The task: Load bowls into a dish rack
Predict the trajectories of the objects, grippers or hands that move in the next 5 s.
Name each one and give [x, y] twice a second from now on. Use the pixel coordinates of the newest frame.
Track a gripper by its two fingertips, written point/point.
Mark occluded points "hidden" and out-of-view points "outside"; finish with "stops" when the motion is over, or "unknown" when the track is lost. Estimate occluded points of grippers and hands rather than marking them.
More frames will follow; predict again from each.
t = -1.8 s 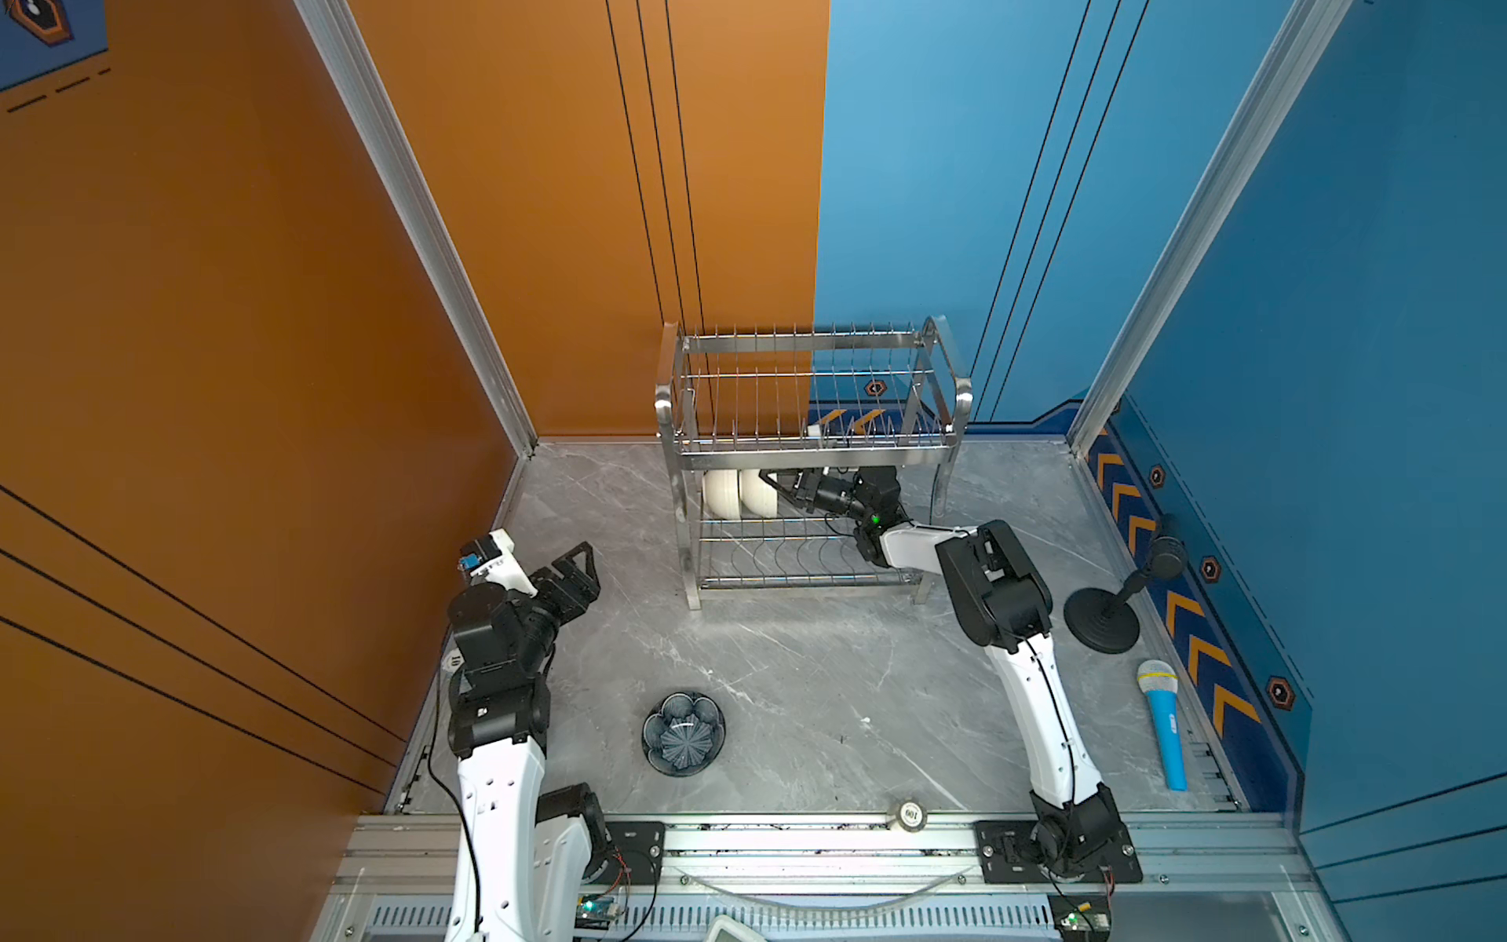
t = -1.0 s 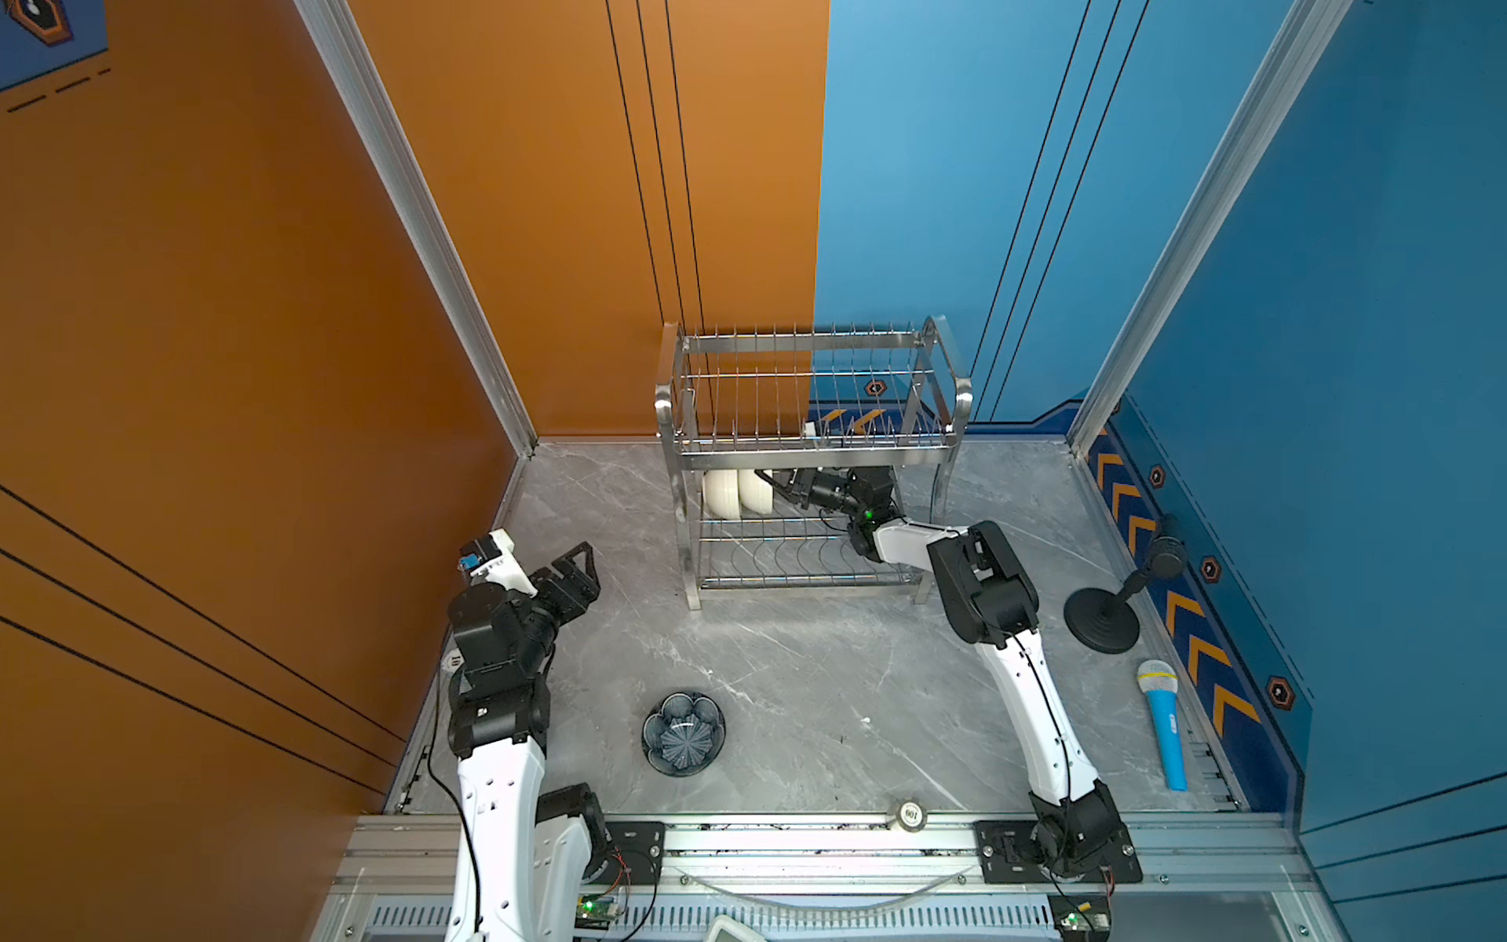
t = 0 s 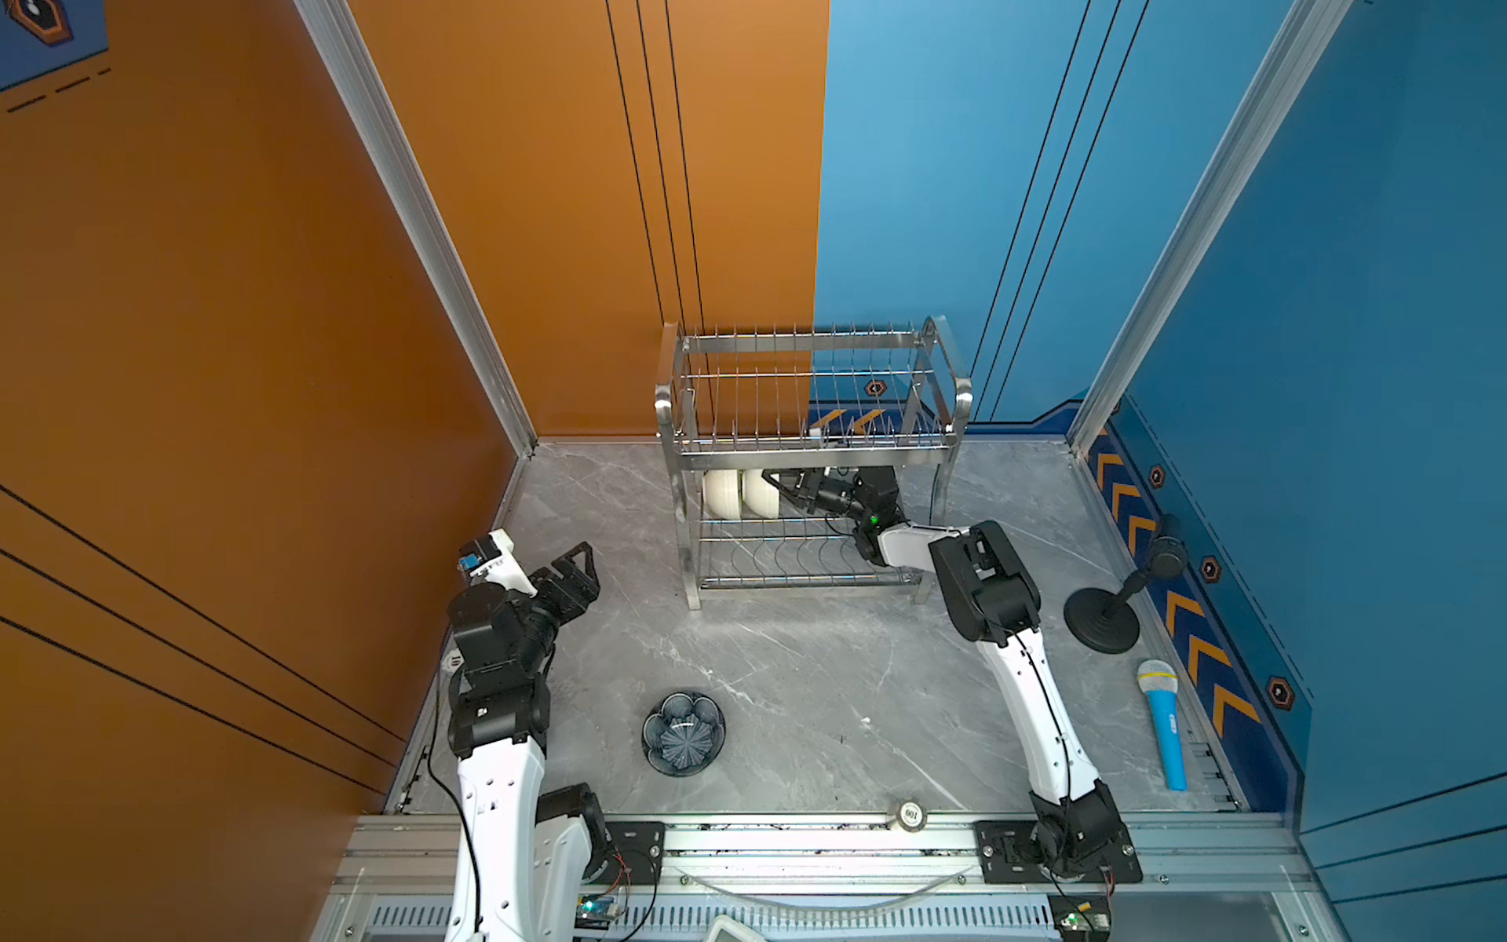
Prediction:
robot's left gripper: [549, 569]/[587, 546] [549, 568]/[587, 546] [549, 568]/[586, 546] [548, 568]/[586, 546] [548, 568]/[586, 546] [547, 568]/[585, 546] [546, 568]/[584, 545] [546, 568]/[584, 546] [533, 587]/[570, 559] [472, 664]/[506, 621] [457, 739]/[482, 687]
robot's right gripper: [764, 474]/[764, 475] [765, 475]/[765, 477] [766, 477]/[767, 480] [769, 481]/[773, 487] [772, 481]/[777, 488] [779, 480]/[787, 486] [789, 483]/[799, 489] [785, 504]/[797, 506] [781, 539]/[794, 536] [780, 562]/[795, 559] [779, 571]/[794, 568]

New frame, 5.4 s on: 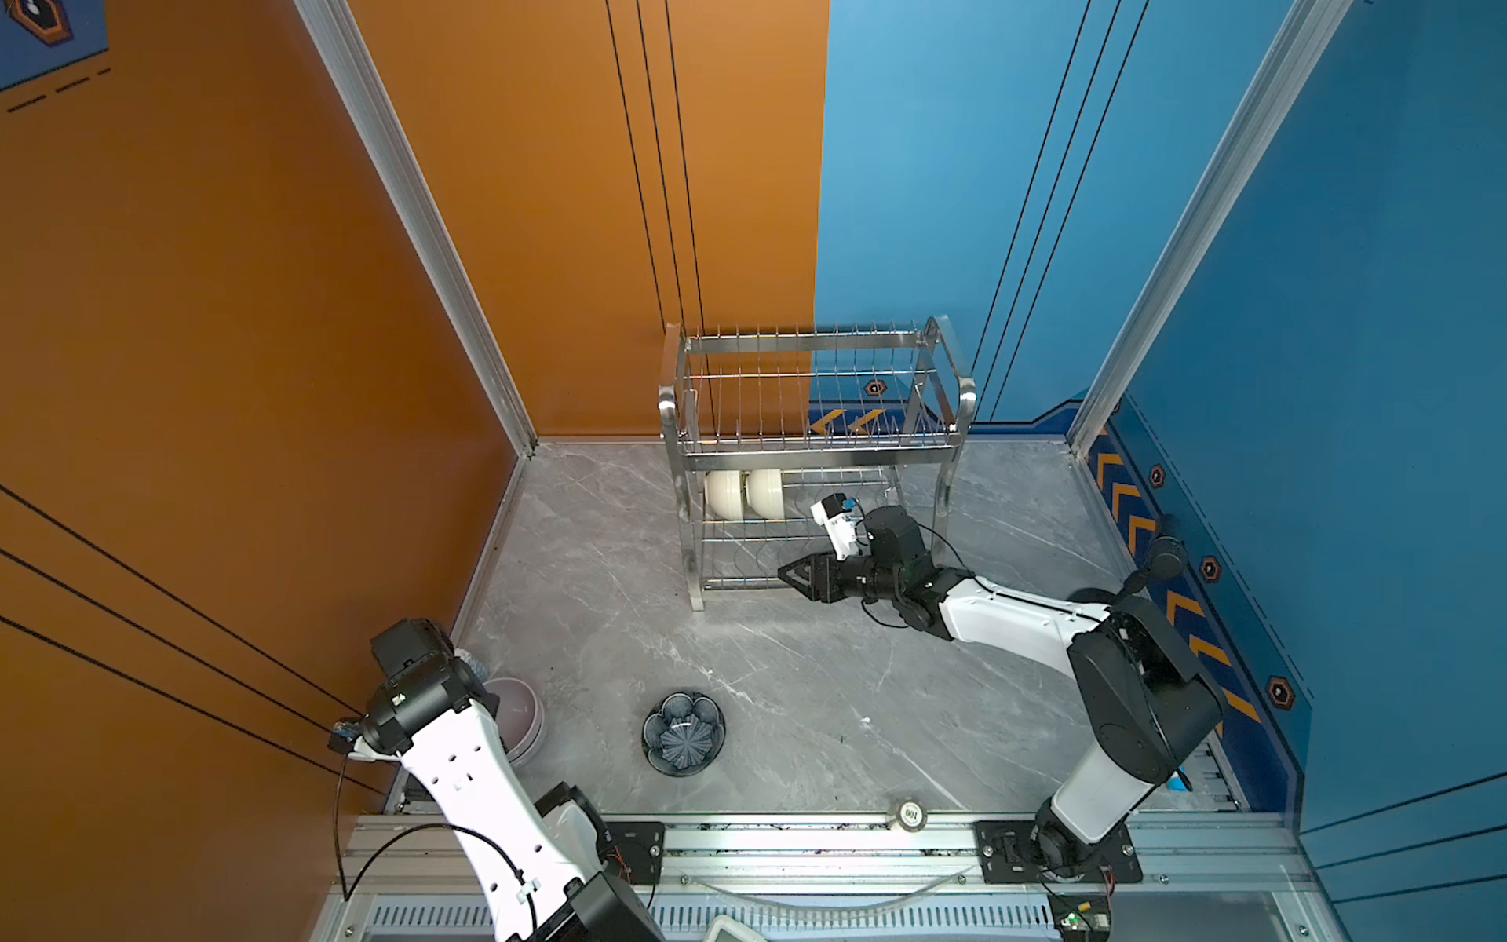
pale pink bowl: [502, 716] [502, 716] [502, 716] [502, 716] [502, 716] [498, 713] [491, 699] [488, 677] [507, 639] [583, 623] [643, 636]
robot's left gripper: [451, 791]/[467, 734] [476, 791]/[487, 744] [477, 778]/[484, 745] [479, 776]/[485, 750] [480, 772]/[485, 751] [485, 764]/[486, 759] [475, 750]/[476, 746] [475, 734]/[476, 729] [492, 682]/[493, 678] [556, 654]/[559, 651] [608, 653]/[611, 652]
robot's right gripper: [780, 573]/[795, 569] [780, 572]/[796, 569] [781, 572]/[796, 568] [782, 572]/[797, 569] [782, 573]/[797, 569] [781, 574]/[796, 571] [781, 577]/[796, 575] [781, 577]/[796, 575] [774, 579]/[788, 575] [762, 566]/[773, 554] [738, 612]/[747, 590]

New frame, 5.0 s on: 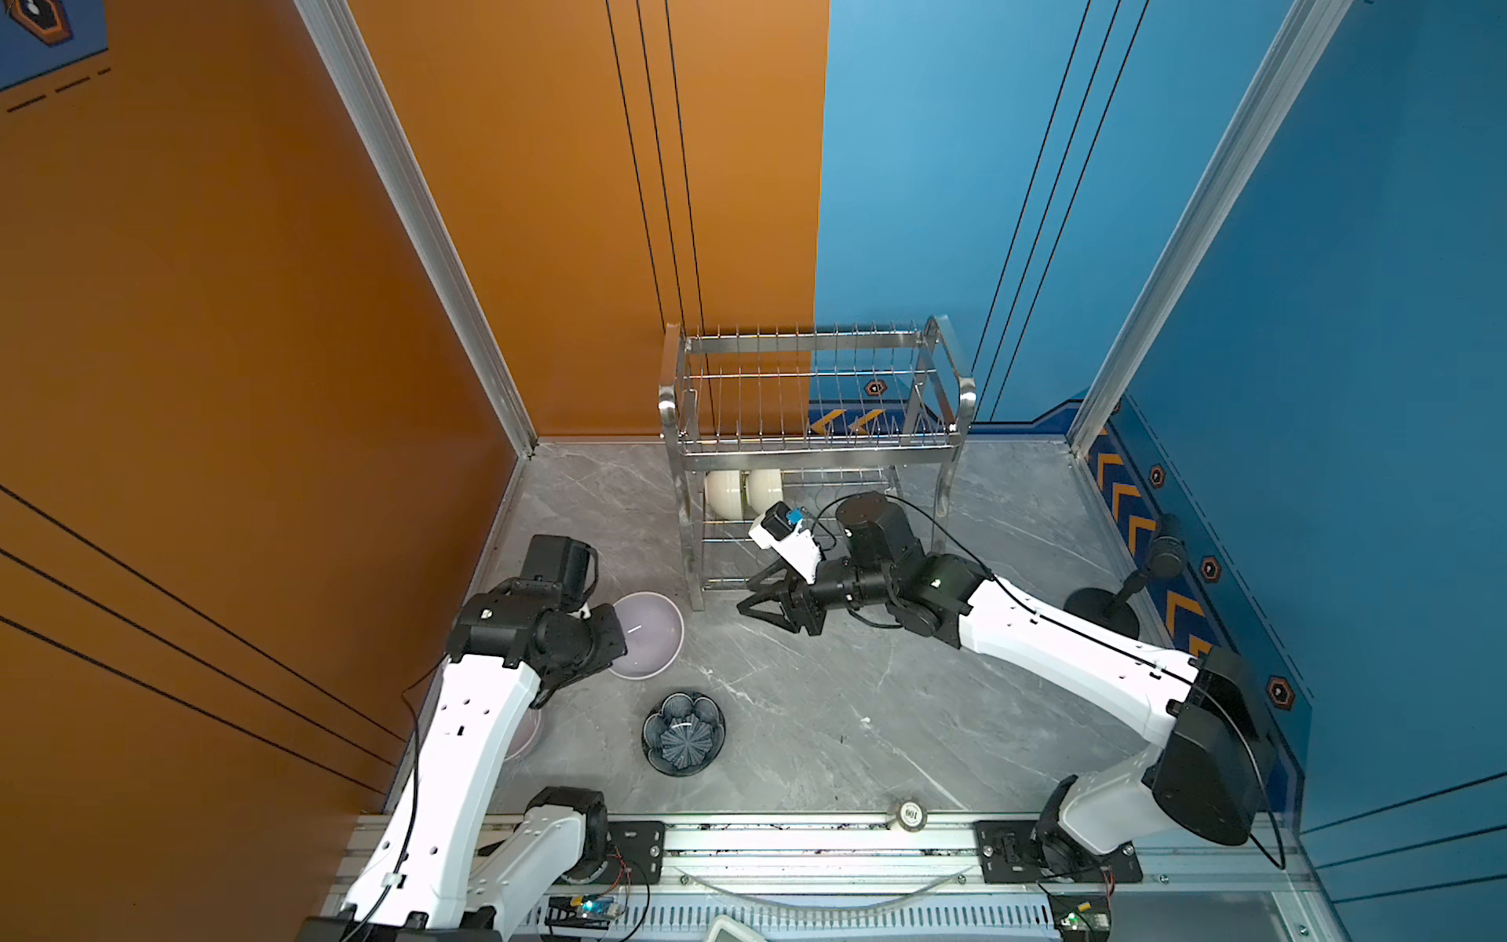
pale pink bowl: [640, 636] [678, 633] [698, 639] [715, 644] [723, 645] hidden hidden [735, 643] [742, 638] [746, 605] [735, 566]
robot's left gripper: [605, 653]/[608, 652] [641, 644]/[644, 643] [664, 643]/[667, 643] [678, 648]/[681, 648] [686, 648]/[689, 648] [690, 650]/[694, 651] [691, 650]/[694, 650] [661, 630]/[695, 628] [602, 617]/[645, 607] [571, 629]/[619, 609] [573, 624]/[628, 602]
robot's right gripper: [740, 608]/[748, 587] [736, 652]/[742, 624] [731, 684]/[735, 653] [726, 701]/[728, 669] [719, 707]/[719, 678] [718, 697]/[718, 686] [720, 697]/[720, 690] [724, 696]/[724, 689] [729, 685]/[730, 679] [725, 637]/[727, 633] [717, 575]/[718, 574]

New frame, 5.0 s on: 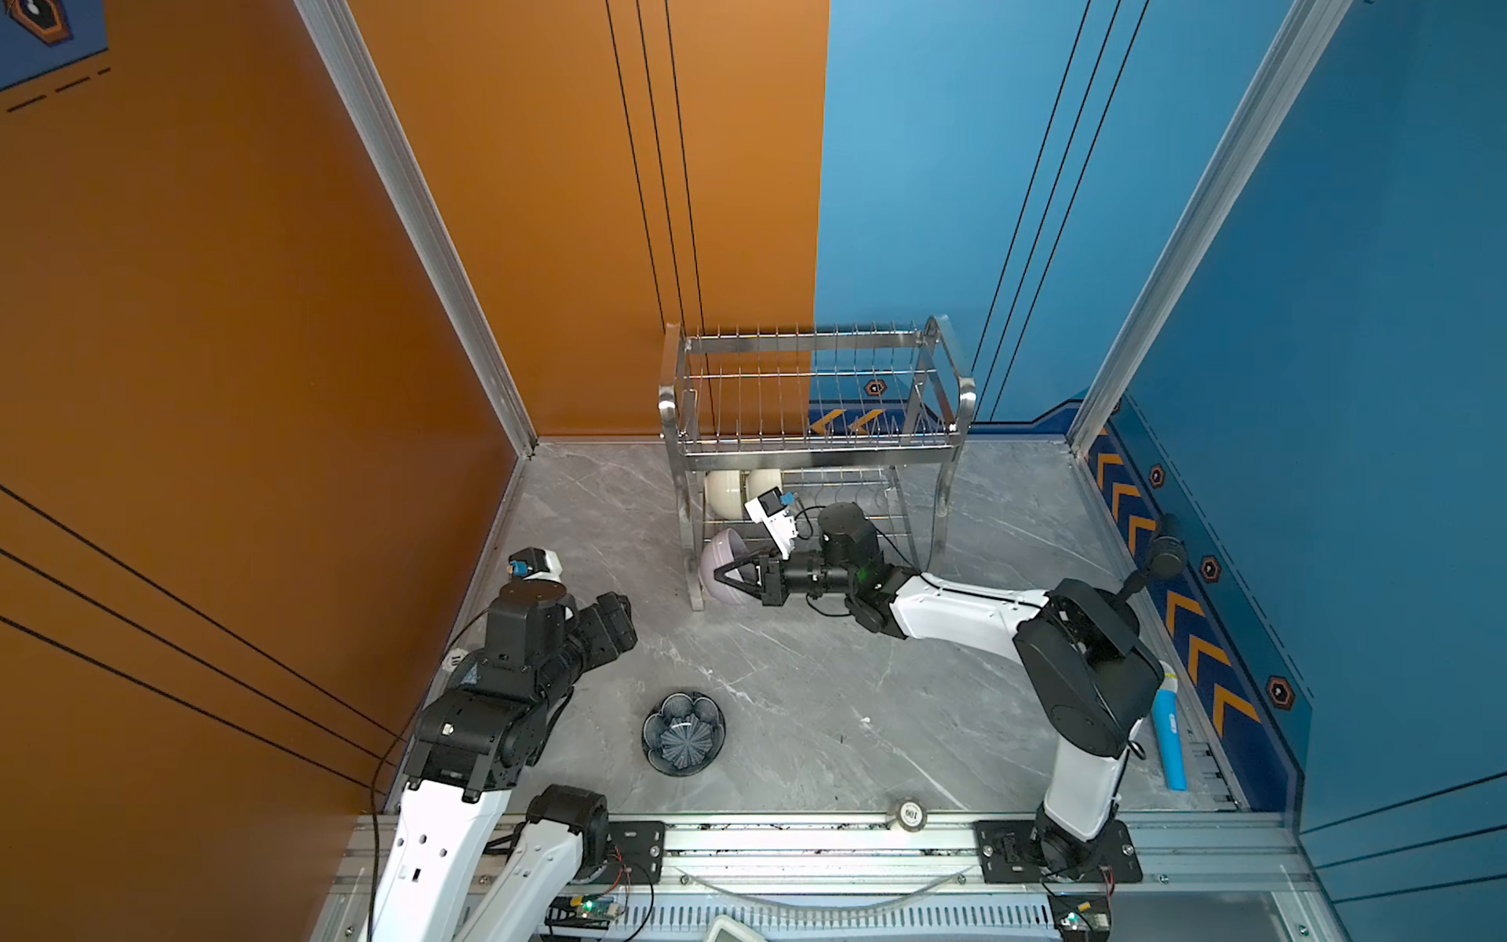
pale pink bowl: [735, 563] [735, 543] stops
robot's right gripper: [717, 574]/[718, 572] [724, 542]/[725, 542] [721, 527]/[722, 528] [719, 519]/[720, 519] [718, 525]/[718, 526] [715, 527]/[715, 528] [720, 527]/[721, 528] stops

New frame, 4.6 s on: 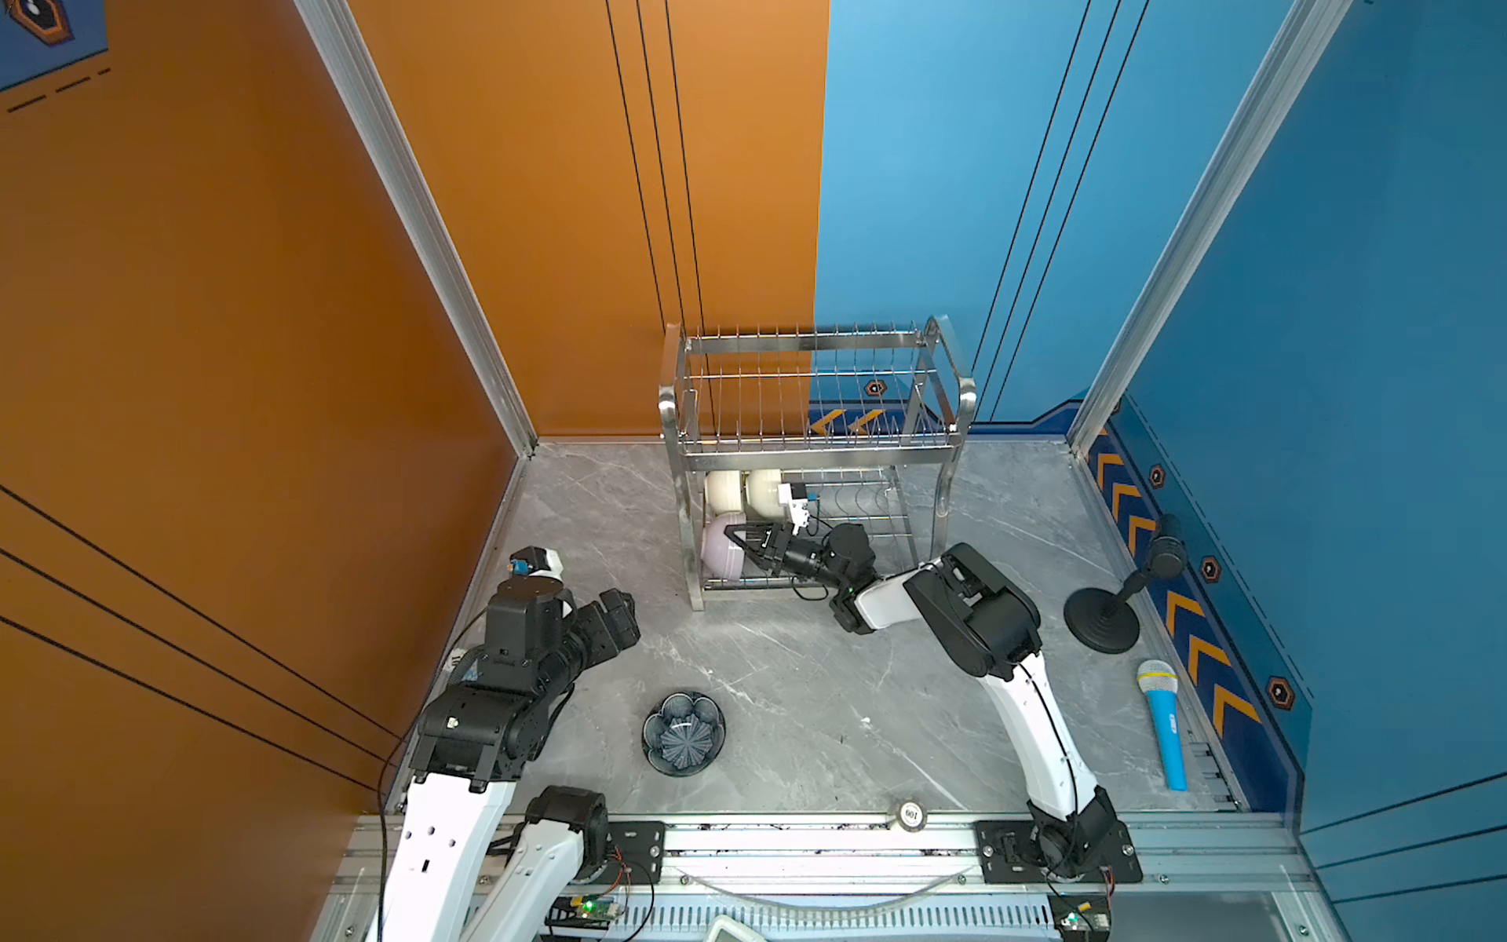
robot's left gripper: [574, 625]/[631, 600] [574, 625]/[631, 599] [573, 625]/[630, 599] [566, 627]/[620, 598] [526, 672]/[569, 631] [481, 731]/[512, 679] [477, 784]/[499, 726] [493, 789]/[509, 734] [497, 781]/[507, 740] [501, 771]/[505, 750] [502, 770]/[505, 757]
robot's right gripper: [728, 530]/[728, 532] [731, 529]/[732, 533] [733, 531]/[738, 540] [744, 523]/[750, 533] [760, 519]/[769, 525] [769, 549]/[782, 554] stops

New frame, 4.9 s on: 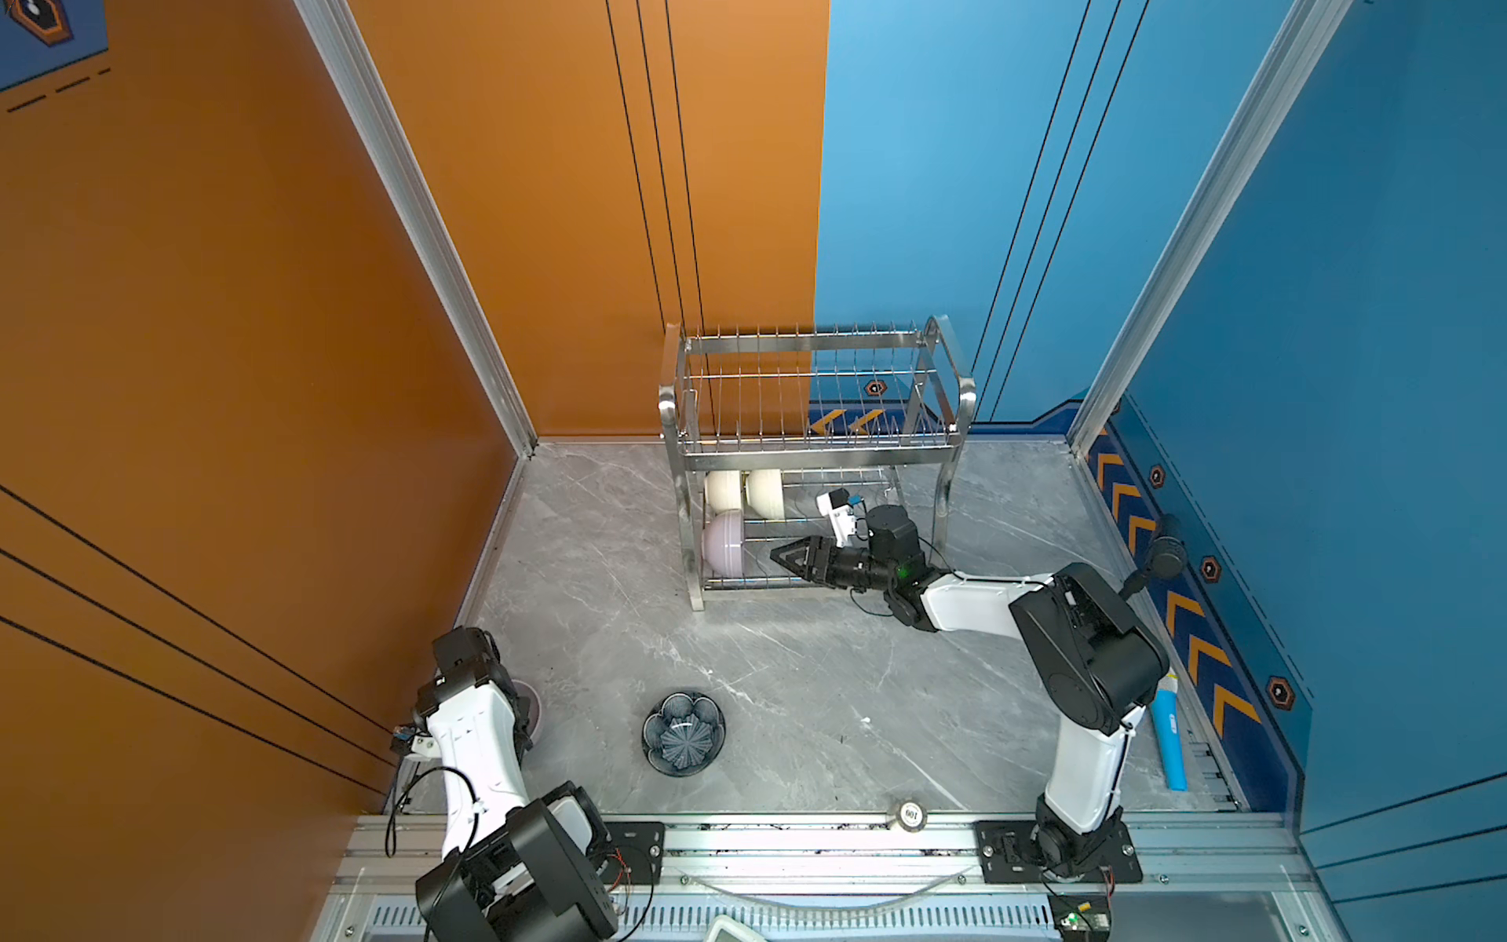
pale pink bowl: [504, 718] [512, 714] [520, 711] [528, 704] [531, 677] [551, 648] [598, 619] [652, 617] [672, 622] [690, 627] [701, 631]
robot's left gripper: [502, 768]/[504, 755] [502, 764]/[503, 758] [511, 763]/[512, 758] [520, 757]/[521, 753] [521, 728]/[522, 723] [535, 691]/[537, 687] [567, 649]/[571, 646] [613, 630]/[617, 628] [635, 624]/[639, 624] [649, 629]/[653, 629] [663, 633]/[666, 633]
robot's right gripper: [773, 555]/[787, 560] [773, 551]/[787, 556] [773, 552]/[787, 559] [772, 552]/[785, 559] [772, 551]/[784, 556] [772, 545]/[785, 550] [773, 550]/[786, 552] [774, 561]/[790, 555] [769, 604]/[784, 583] [744, 661]/[754, 624] [730, 688]/[735, 646]

